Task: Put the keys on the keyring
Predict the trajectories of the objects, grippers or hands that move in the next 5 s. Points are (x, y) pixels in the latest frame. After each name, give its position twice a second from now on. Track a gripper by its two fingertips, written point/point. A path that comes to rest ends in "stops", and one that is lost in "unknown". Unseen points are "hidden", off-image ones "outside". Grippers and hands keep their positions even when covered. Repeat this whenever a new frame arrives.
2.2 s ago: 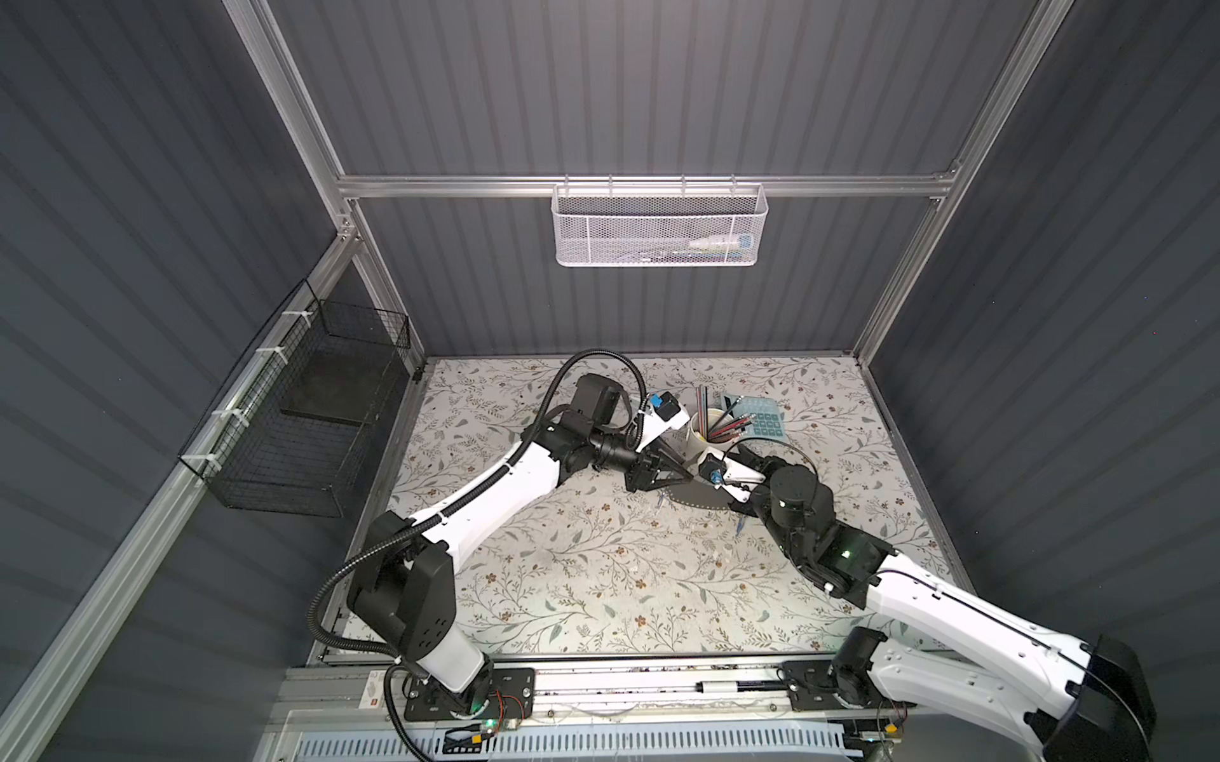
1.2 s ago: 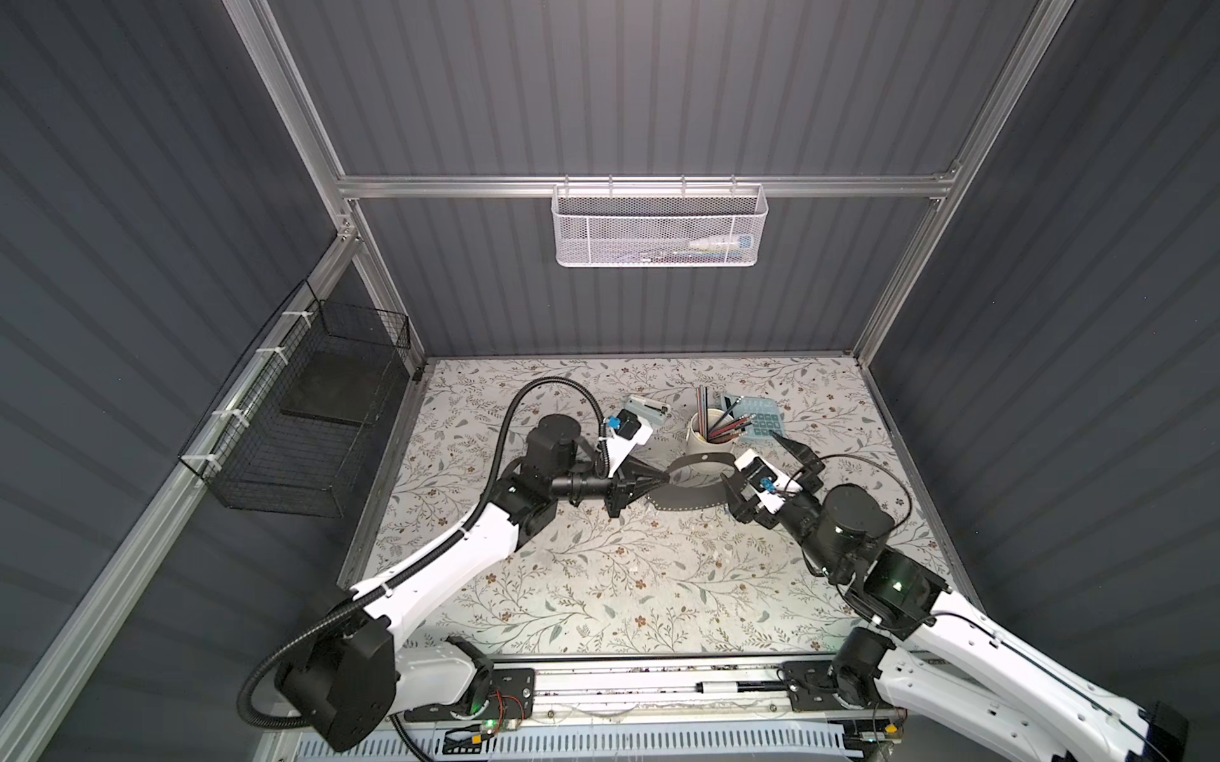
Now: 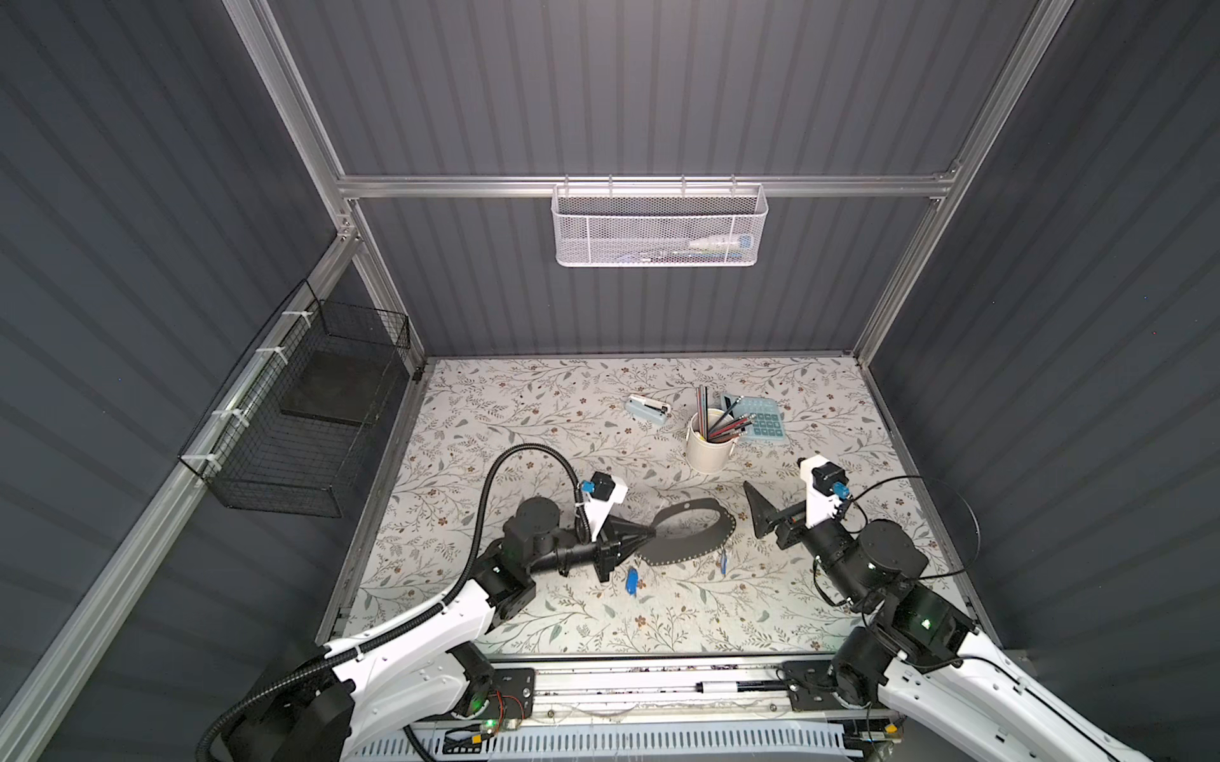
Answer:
large grey metal keyring plate: (686, 531) (672, 544) (656, 525) (648, 509) (638, 496) (621, 482) (616, 482) stops
key with solid blue tag: (633, 579) hidden hidden (618, 560) (612, 547) (602, 531) (595, 529) (587, 526) stops
key with blue and white tag: (724, 562) (711, 563) (687, 537) (675, 522) (671, 510) (665, 493) (660, 488) stops
robot's left gripper: (654, 532)/(654, 532) (644, 548)/(644, 548) (634, 529)/(634, 529) (630, 515)/(631, 515) (620, 503)/(620, 504) (599, 489)/(599, 489) (567, 483)/(579, 477) (512, 441)/(549, 424) (440, 472)/(489, 453) (450, 485)/(496, 472) (461, 472)/(506, 463)
robot's right gripper: (746, 482)/(798, 460) (740, 487)/(790, 466) (724, 490)/(772, 467) (717, 486)/(764, 463) (713, 489)/(760, 465) (710, 490)/(756, 466) (726, 475)/(773, 458) (777, 442)/(825, 443) (829, 452)/(876, 474) (831, 461)/(878, 482) (815, 450)/(862, 464)

